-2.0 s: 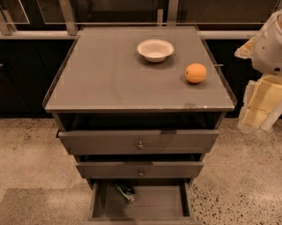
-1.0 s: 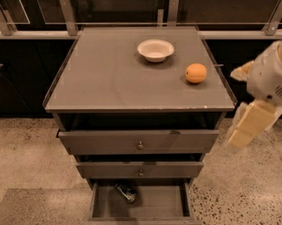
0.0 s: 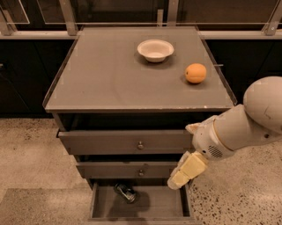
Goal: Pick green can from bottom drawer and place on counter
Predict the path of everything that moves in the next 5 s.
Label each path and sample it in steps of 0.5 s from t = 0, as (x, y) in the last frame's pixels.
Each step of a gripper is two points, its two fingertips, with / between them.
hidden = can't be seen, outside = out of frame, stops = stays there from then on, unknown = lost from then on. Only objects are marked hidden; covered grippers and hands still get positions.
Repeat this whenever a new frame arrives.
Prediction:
robot gripper: (185, 128)/(171, 187) (181, 138)/(163, 197) (166, 155)/(145, 209) (152, 169)/(129, 218) (151, 170)/(127, 219) (150, 181)/(124, 223) (149, 186)/(122, 223) (146, 182)/(119, 223) (138, 185)/(116, 223) (137, 196)/(120, 223) (136, 200)/(122, 223)

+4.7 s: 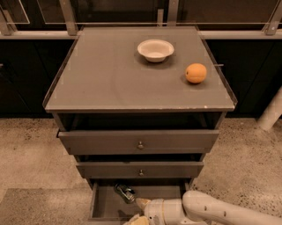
robot gripper: (136, 200)/(122, 223) (136, 200)/(122, 223) (132, 199)/(123, 223) (142, 182)/(126, 223) (146, 177)/(127, 223) (145, 177)/(125, 223) (141, 177)/(122, 223) (139, 179)/(120, 223) (139, 181)/(121, 223) (140, 183)/(121, 223) (139, 186)/(119, 223)

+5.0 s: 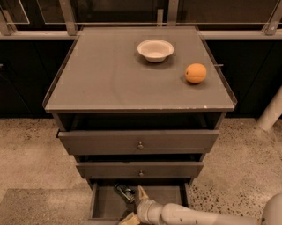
robot gripper: (139, 186)/(119, 223) (138, 189)/(117, 223) (138, 189)/(117, 223) (138, 184)/(117, 218) (137, 179)/(116, 210) (137, 180)/(116, 209) (136, 181)/(114, 210) (135, 182)/(113, 211) (135, 184)/(113, 212) (131, 187)/(116, 205) (129, 189)/(118, 202)

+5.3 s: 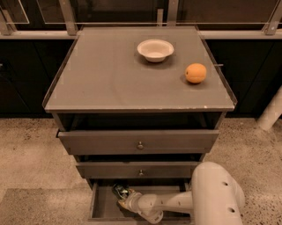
green can: (123, 193) (126, 191) (132, 190) (145, 185) (149, 183) (148, 186) (149, 190) (153, 187) (156, 187) (158, 186) (159, 186)
robot gripper: (128, 189)/(118, 201) (133, 187)/(123, 199) (140, 186)/(130, 199) (151, 181)/(144, 191) (155, 179)/(148, 189) (154, 182)/(146, 193) (156, 187)/(147, 200) (160, 184)/(150, 197) (163, 181)/(153, 196) (165, 180)/(155, 196) (166, 180)/(156, 197)

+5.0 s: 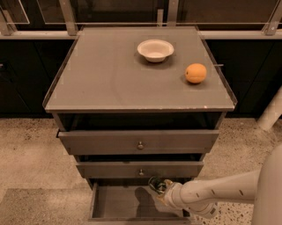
green can: (159, 186) (154, 185) (154, 189) (154, 193) (154, 193) (153, 194) (132, 200) (109, 195) (116, 189) (137, 181) (144, 179)
robot gripper: (166, 180)/(156, 197) (161, 178)/(154, 198) (160, 182)/(154, 203) (161, 186)/(154, 209) (160, 186)/(153, 209) (160, 187)/(152, 209) (138, 191)/(131, 213) (114, 184)/(112, 208) (121, 178)/(119, 202) (143, 172)/(139, 196) (149, 170)/(146, 192)

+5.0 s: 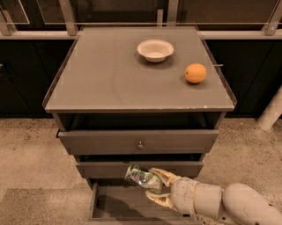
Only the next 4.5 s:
green can: (144, 179) (143, 159) (145, 139) (145, 123) (144, 119) (146, 102) (146, 85) (147, 87) (147, 90) (148, 91)
robot gripper: (149, 170)/(146, 192) (147, 149)/(148, 173) (146, 128)/(150, 152) (146, 112)/(151, 137) (145, 106)/(151, 131) (145, 88)/(154, 113) (145, 72)/(156, 95) (146, 73)/(157, 97) (147, 75)/(157, 99) (147, 76)/(158, 101)

